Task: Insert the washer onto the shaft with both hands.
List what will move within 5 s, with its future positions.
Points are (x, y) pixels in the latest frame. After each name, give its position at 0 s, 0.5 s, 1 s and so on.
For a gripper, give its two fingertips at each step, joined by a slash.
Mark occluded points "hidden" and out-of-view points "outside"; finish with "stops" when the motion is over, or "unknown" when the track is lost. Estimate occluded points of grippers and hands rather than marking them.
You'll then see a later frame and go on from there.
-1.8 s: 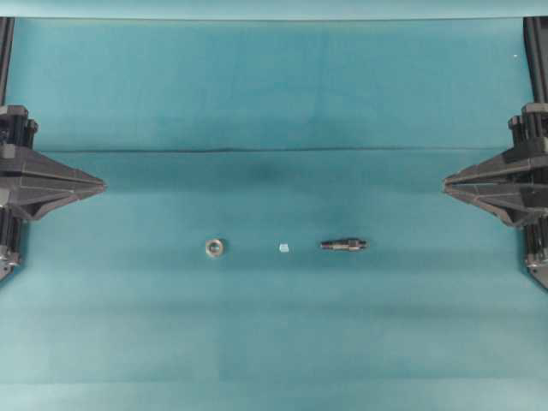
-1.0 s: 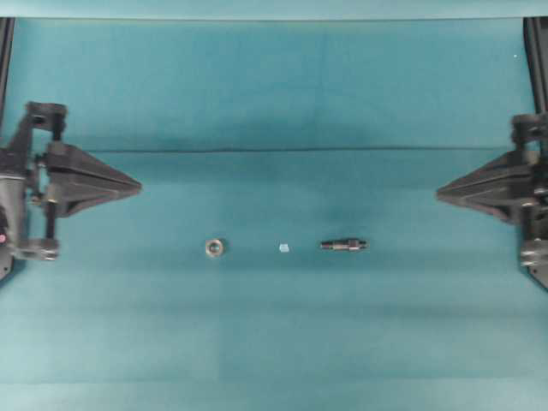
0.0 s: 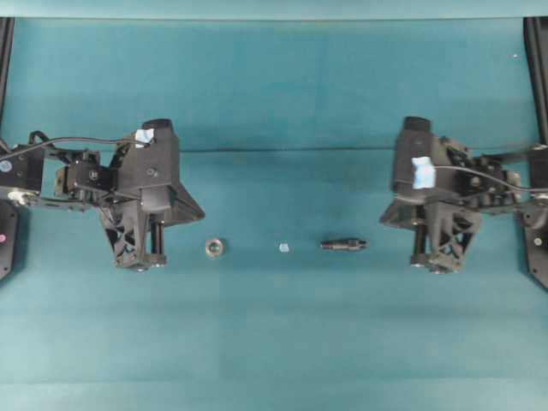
robot's left gripper: (208, 218)/(208, 220) (205, 196)/(205, 251) (210, 209)/(210, 259) (218, 225)/(217, 275) (220, 232)/(218, 281) (219, 232)/(217, 281) (222, 224)/(223, 272) (221, 227)/(221, 274) (221, 227)/(221, 274) (221, 230)/(221, 278) (222, 238)/(221, 271)
robot's right gripper: (384, 220)/(384, 219) (377, 252)/(382, 197) (361, 252)/(363, 198) (349, 266)/(349, 214) (349, 269)/(348, 217) (353, 269)/(353, 219) (355, 270)/(354, 219) (357, 270)/(356, 220) (355, 271)/(354, 221) (353, 266)/(352, 226) (352, 256)/(352, 231)

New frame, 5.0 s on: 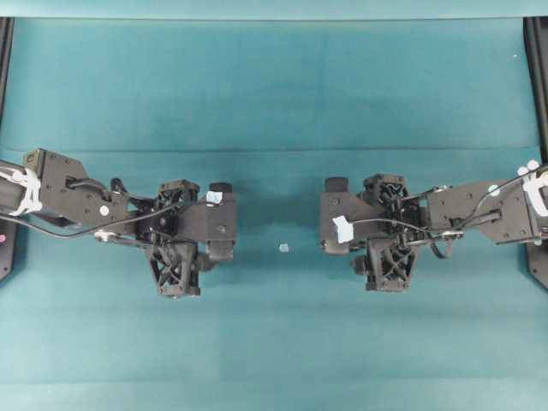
silver ring washer: hidden hidden hidden hidden (252, 232) (262, 217) (262, 214) (267, 215) (271, 217) (277, 218) (284, 220)
dark metal shaft: (343, 245) (343, 235) (340, 237) (335, 238) (323, 236) (313, 228) (311, 225) (304, 223) (297, 222) stops
robot's left gripper: (222, 239)/(221, 270) (221, 245)/(220, 264) (222, 245)/(221, 264) (238, 238)/(238, 258) (259, 224)/(259, 245) (267, 209)/(267, 231) (264, 205)/(264, 226) (270, 208)/(270, 229) (273, 208)/(274, 229) (278, 208)/(279, 230) (286, 212)/(287, 233)
robot's right gripper: (353, 255)/(352, 231) (352, 238)/(352, 233) (351, 238)/(351, 233) (343, 239)/(343, 233) (332, 239)/(332, 233) (324, 232)/(325, 226) (322, 229)/(322, 223) (315, 230)/(315, 224) (309, 226)/(309, 220) stops

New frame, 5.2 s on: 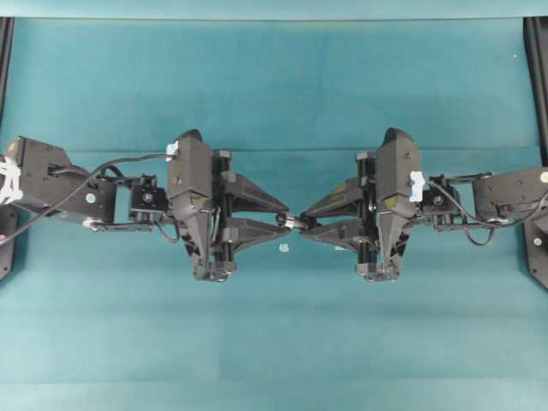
silver ring washer: (287, 221) (293, 222) stops
robot's left gripper: (288, 213)/(289, 234) (292, 215)/(293, 236) (298, 219)/(299, 240) (299, 219)/(300, 240) (301, 219)/(303, 240) (301, 220)/(302, 241) (300, 214)/(302, 250) (300, 214)/(302, 251) (300, 210)/(302, 252) (296, 204)/(296, 253) (288, 203)/(287, 253)

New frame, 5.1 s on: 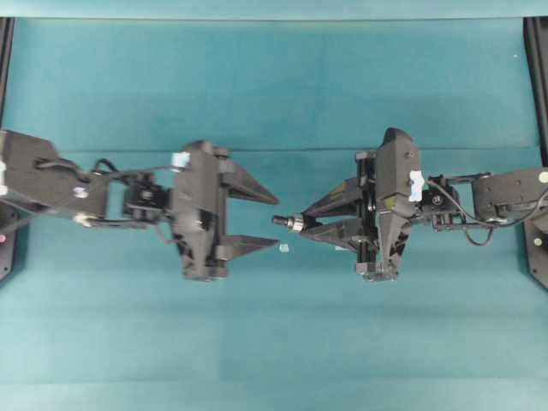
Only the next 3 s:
robot's left gripper: (283, 201)/(282, 251) (257, 196)/(255, 248) stops

